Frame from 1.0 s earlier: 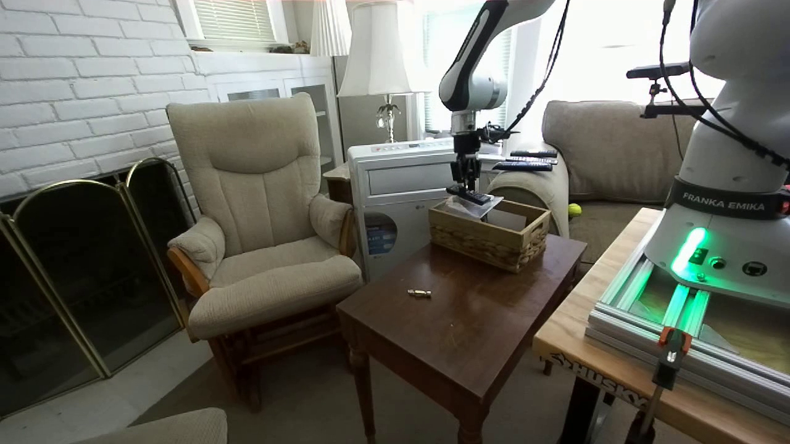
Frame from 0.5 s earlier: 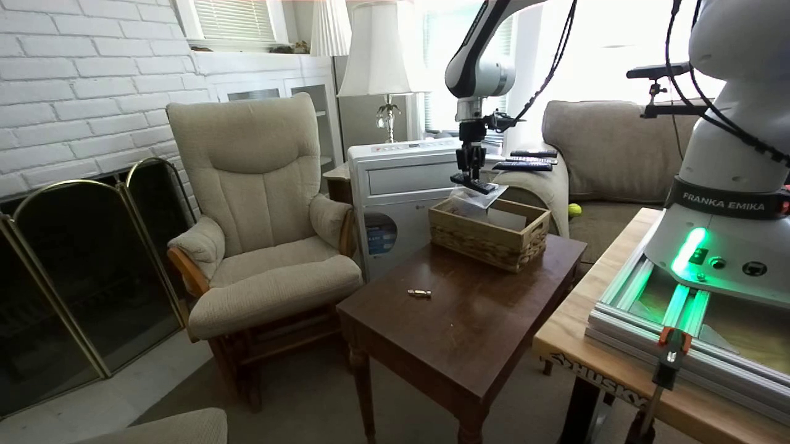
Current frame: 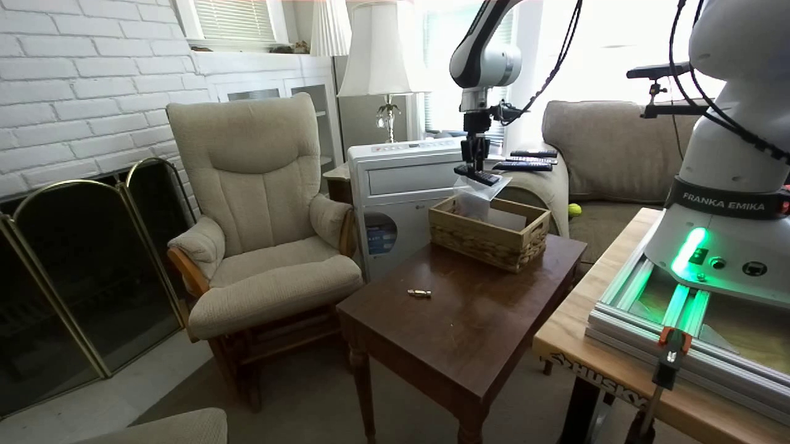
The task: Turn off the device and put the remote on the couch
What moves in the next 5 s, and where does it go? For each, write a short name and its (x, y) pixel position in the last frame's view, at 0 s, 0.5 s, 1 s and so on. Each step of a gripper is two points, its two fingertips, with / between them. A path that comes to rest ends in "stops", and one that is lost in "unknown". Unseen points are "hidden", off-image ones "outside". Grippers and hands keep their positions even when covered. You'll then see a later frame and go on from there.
black remote control: (475, 175) (478, 171) (490, 156) (500, 140) (501, 133) (508, 136) (514, 141) (509, 149) (508, 159) (513, 168) (516, 172)
clear plastic bag: (478, 197) (481, 194) (487, 182) (494, 167) (495, 161) (503, 162) (510, 166) (506, 172) (504, 182) (509, 188) (513, 190)
gripper: (480, 173)/(473, 175) (482, 171)/(475, 173) (494, 155)/(487, 156) (505, 139)/(498, 140) (505, 130)/(499, 132) (511, 133)/(506, 136) (518, 139)/(513, 142) (512, 146)/(508, 150) (510, 156)/(506, 160) (516, 165)/(513, 169) (522, 170)/(518, 174)

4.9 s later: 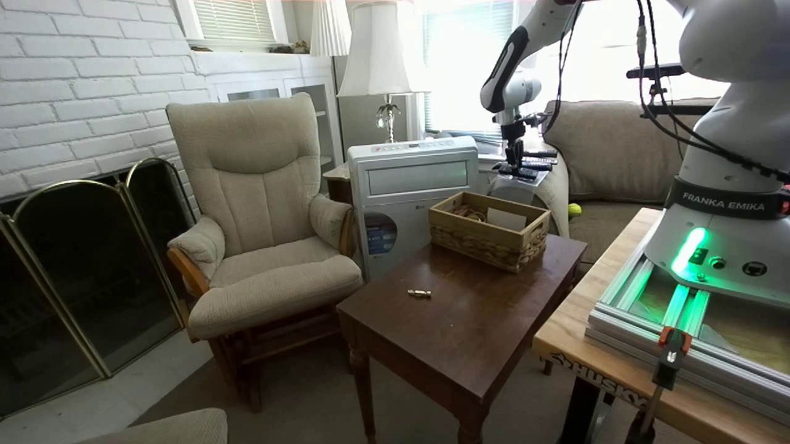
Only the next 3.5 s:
gripper: (520, 169)/(517, 173) (523, 171)/(520, 175) (521, 169)/(518, 173) (519, 168)/(515, 173) (522, 161)/(515, 169) (522, 159)/(514, 166) (508, 139)/(497, 142) (507, 114)/(492, 117)

